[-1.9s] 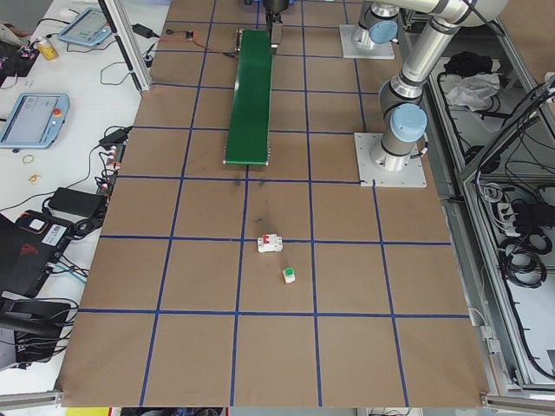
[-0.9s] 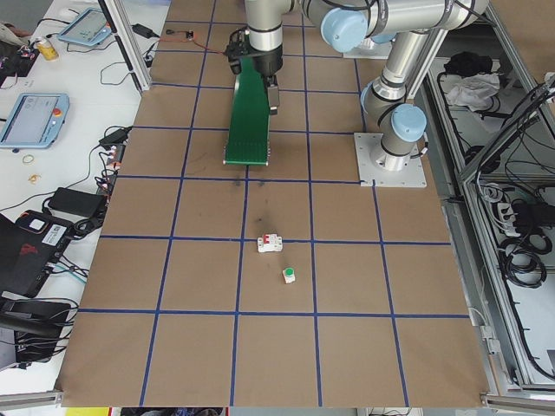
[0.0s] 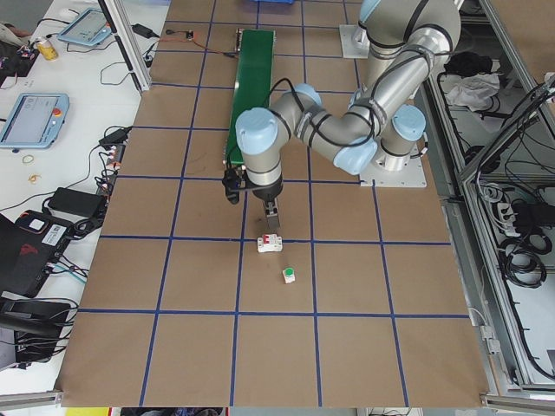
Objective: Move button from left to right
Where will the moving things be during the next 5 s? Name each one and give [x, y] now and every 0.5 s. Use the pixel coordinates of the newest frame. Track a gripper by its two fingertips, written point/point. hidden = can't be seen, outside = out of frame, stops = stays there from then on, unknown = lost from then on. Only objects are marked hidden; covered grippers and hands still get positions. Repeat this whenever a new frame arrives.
white push button with green cap: [289, 276] [289, 276] [289, 276] [289, 276] [289, 276] [289, 276] hidden hidden [290, 284] [284, 251] [276, 213]
robot's left gripper: [275, 226]/[270, 199] [270, 267]/[268, 238] [277, 281]/[274, 252] [280, 292]/[276, 263] [278, 297]/[275, 268] [283, 293]/[279, 265] [291, 291]/[287, 270] [290, 284]/[289, 278] [290, 280]/[290, 280] [292, 264]/[292, 264] [272, 203]/[272, 203]

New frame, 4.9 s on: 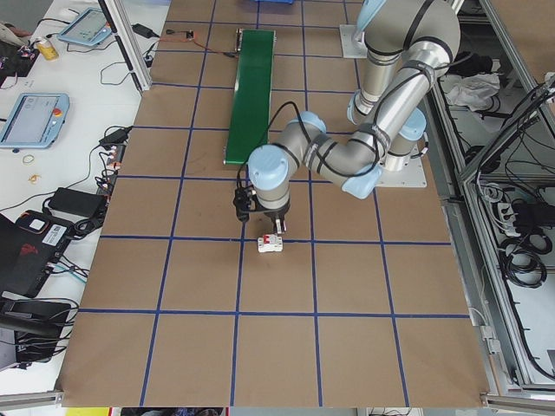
white push button with green cap: [279, 225] [267, 179] [254, 132] [249, 123] [246, 125] [245, 130] [245, 136] [245, 135] [247, 132] [247, 130] hidden
robot's left gripper: [279, 223]/[279, 223] [253, 151]/[253, 151] [250, 119]/[250, 119] [249, 123]/[249, 123] [245, 123]/[245, 123] [244, 134]/[244, 134] [246, 136]/[244, 136] [258, 141]/[235, 136] [259, 143]/[236, 138] [259, 143]/[236, 138] [255, 143]/[236, 132]
robot's right gripper: outside outside outside outside outside outside outside outside outside outside [249, 13]/[249, 1]

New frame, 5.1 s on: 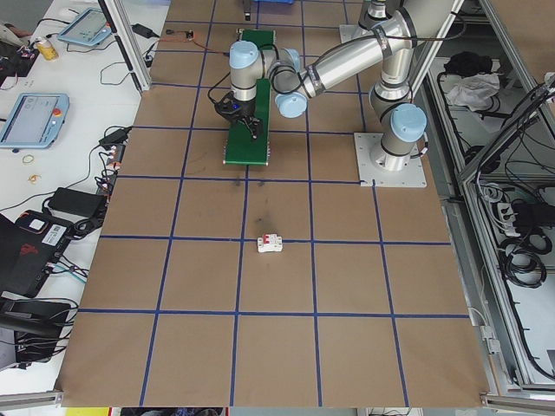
white push button with green cap: hidden hidden hidden [252, 72] [253, 62] [254, 52] hidden hidden hidden hidden hidden
robot's left gripper: [253, 140]/[236, 128] [249, 107]/[241, 91] [247, 53]/[248, 38] [251, 37]/[254, 21] stops
robot's right gripper: [247, 16]/[248, 4] [251, 28]/[252, 16] [254, 30]/[258, 21] [253, 34]/[258, 27] [250, 44]/[255, 37] [251, 51]/[252, 48] [252, 43]/[252, 43] [247, 8]/[247, 8] outside outside outside

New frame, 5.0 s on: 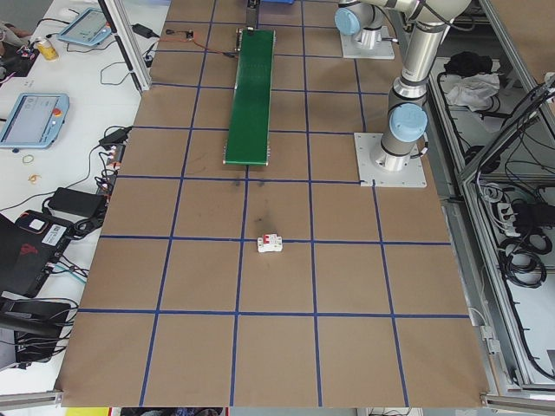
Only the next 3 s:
robot's left gripper: [252, 35]/[255, 18] [250, 33]/[253, 16] [247, 35]/[249, 18] [244, 44]/[243, 26] [258, 41]/[257, 22] [271, 43]/[270, 25] [276, 44]/[275, 27]

